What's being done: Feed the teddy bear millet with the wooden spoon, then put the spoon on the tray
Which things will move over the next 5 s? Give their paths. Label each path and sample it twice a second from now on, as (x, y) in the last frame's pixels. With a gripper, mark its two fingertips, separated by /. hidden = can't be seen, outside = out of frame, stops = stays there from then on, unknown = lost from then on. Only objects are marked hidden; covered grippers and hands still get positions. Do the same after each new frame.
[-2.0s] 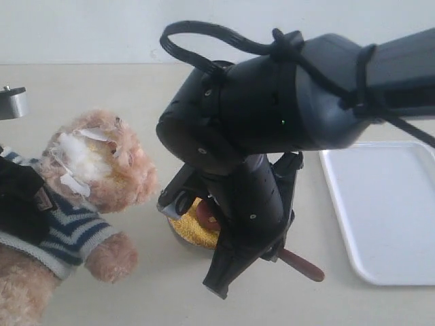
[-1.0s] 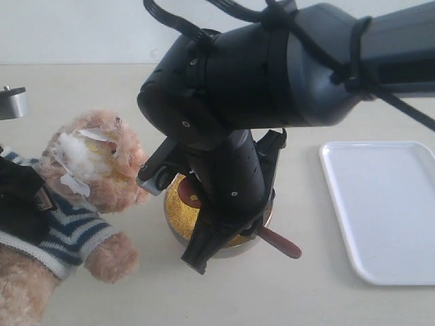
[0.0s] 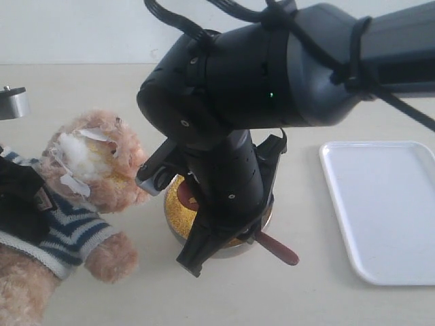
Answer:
wooden spoon: (232, 221) (237, 222) (242, 223) (241, 226) (241, 231) (244, 234) (252, 236) (248, 223) (245, 226) (243, 231) (240, 229)
robot's right gripper: (248, 238)/(253, 230) (257, 246)/(262, 238) (261, 236)/(266, 228) (256, 242)/(261, 235) (257, 246)/(262, 238) (256, 251)/(261, 244) (270, 255)/(274, 248) (265, 240)/(269, 233) (263, 242)/(267, 234) (261, 248)/(265, 240) (256, 252)/(260, 243)

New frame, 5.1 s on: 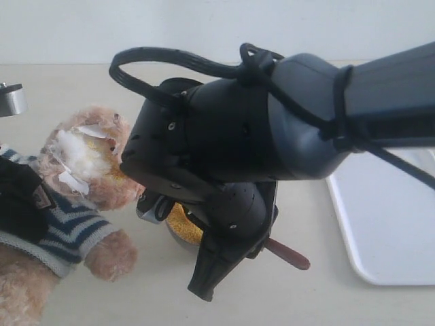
wooden spoon: (239, 228) (238, 232) (234, 243) (222, 224) (234, 219) (234, 211) (229, 204) (221, 199) (215, 198) (210, 198) (205, 198)
teddy bear in striped sweater: (59, 217) (59, 217) (59, 217) (59, 217) (59, 217) (65, 224) (68, 236) (71, 237) (73, 243) (74, 251) (75, 259)
robot's left gripper: (20, 237)/(45, 240) (20, 237)/(45, 240) (20, 237)/(46, 240) (20, 237)/(46, 240) (20, 237)/(46, 240) (25, 247)/(50, 249) (28, 263)/(52, 265) (31, 268)/(55, 270) (41, 276)/(65, 276) (30, 300)/(55, 302) (30, 301)/(54, 303)
robot's right gripper: (257, 245)/(261, 237) (256, 252)/(260, 244) (253, 262)/(257, 253) (240, 245)/(245, 237) (248, 240)/(254, 233) (249, 235)/(254, 228) (242, 225)/(248, 218) (231, 223)/(238, 216) (221, 225)/(228, 218) (197, 190)/(205, 184) (218, 221)/(224, 214)

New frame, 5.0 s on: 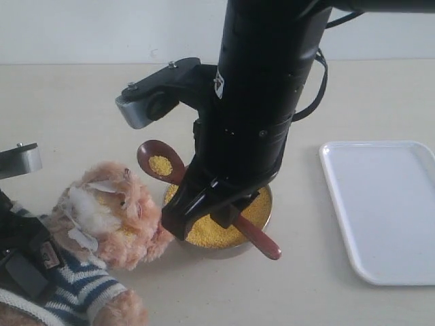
wooden spoon: (205, 198) (194, 206) (164, 171) (173, 188) (182, 204) (190, 221) (193, 218) (195, 216) (191, 215) (188, 215) (186, 216)
teddy bear in striped sweater: (75, 259) (82, 266) (83, 273) (85, 273) (87, 272) (88, 272) (92, 270) stops
robot's left gripper: (30, 301)/(54, 303) (38, 308)/(61, 312) (42, 316)/(66, 319) (49, 315)/(72, 318) (49, 315)/(72, 318) (49, 315)/(72, 318) (50, 314)/(74, 318) (60, 312)/(83, 315) stops
robot's right gripper: (218, 221)/(224, 214) (207, 230)/(214, 223) (179, 200)/(187, 194) (178, 204)/(185, 198) (203, 245)/(209, 238) (203, 245)/(209, 237) (204, 249)/(210, 241) (213, 235)/(219, 227) (214, 228)/(220, 219) (209, 232)/(214, 223) (207, 233)/(212, 223)

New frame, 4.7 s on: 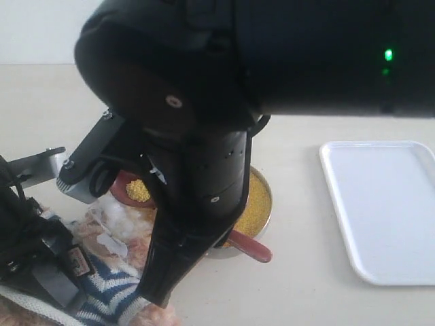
wooden spoon: (186, 215) (185, 217) (184, 220) (184, 219) (192, 219) (202, 225) (202, 220) (197, 220) (194, 219) (195, 212) (196, 205)
teddy bear in striped sweater: (96, 268) (93, 273) (91, 279) stops
robot's left gripper: (63, 311)/(85, 313) (60, 312)/(83, 314) outside stops
robot's right gripper: (207, 234)/(212, 224) (207, 233)/(212, 223) (207, 236)/(210, 226) (206, 238)/(209, 228) (219, 236)/(222, 225) (227, 237)/(228, 227) (229, 231)/(230, 221) (222, 232)/(222, 221) (222, 225)/(222, 214) (222, 216)/(222, 205) (222, 213)/(222, 202)

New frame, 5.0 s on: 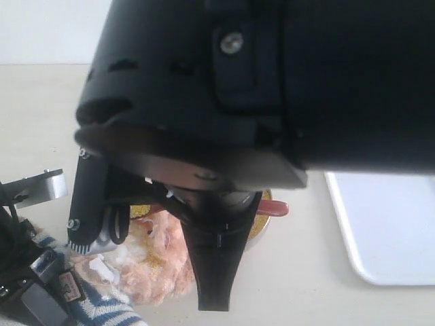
wooden spoon: (196, 205) (192, 202) (185, 200) (174, 200) (177, 191) (181, 183) (187, 181) (190, 174) (190, 163) (190, 152) (192, 143)
teddy bear in striped sweater: (90, 282) (90, 282) (91, 281) (95, 278) (97, 278) (97, 281) (96, 281) (98, 276) (101, 269) (104, 261) (105, 250)
robot's left gripper: outside outside outside outside outside outside outside outside (70, 320)/(93, 321) (80, 292)/(103, 291) (86, 274)/(109, 272)
robot's right gripper: (222, 213)/(222, 202) (216, 210)/(217, 199) (215, 206)/(215, 195) (205, 209)/(204, 198) (204, 195)/(203, 184) (205, 189)/(205, 178) (207, 187)/(206, 176) (216, 188)/(216, 178) (216, 184)/(216, 174) (210, 169)/(211, 159) (212, 158)/(214, 149)

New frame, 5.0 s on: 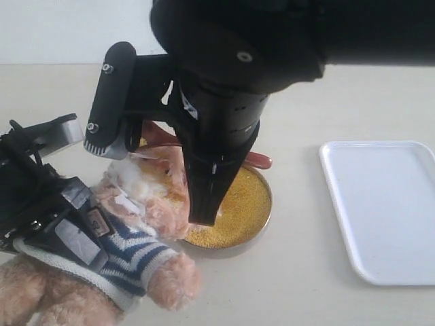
wooden spoon: (192, 143) (197, 138) (201, 131) (205, 125) (209, 119) (213, 113) (215, 109) (218, 106) (226, 99) (227, 96) (224, 94)
teddy bear in striped sweater: (105, 250) (107, 250) (106, 240) (105, 231) (107, 226) (109, 220) (111, 216) (115, 213) (118, 209) stops
robot's left gripper: (86, 274)/(109, 272) (89, 278)/(112, 276) (95, 262)/(117, 259) (101, 241)/(123, 238) (101, 238)/(124, 234) (105, 229)/(128, 224) (113, 218)/(136, 212) (116, 217)/(139, 211) (119, 212)/(142, 206) stops
robot's right gripper: (212, 158)/(214, 149) (218, 155)/(221, 146) (202, 141)/(205, 132) (225, 142)/(227, 133) (232, 130)/(234, 121) (233, 127)/(235, 119) (235, 130)/(236, 121) (239, 119)/(240, 110) (245, 113)/(247, 104) (249, 111)/(250, 102) (245, 107)/(246, 98)

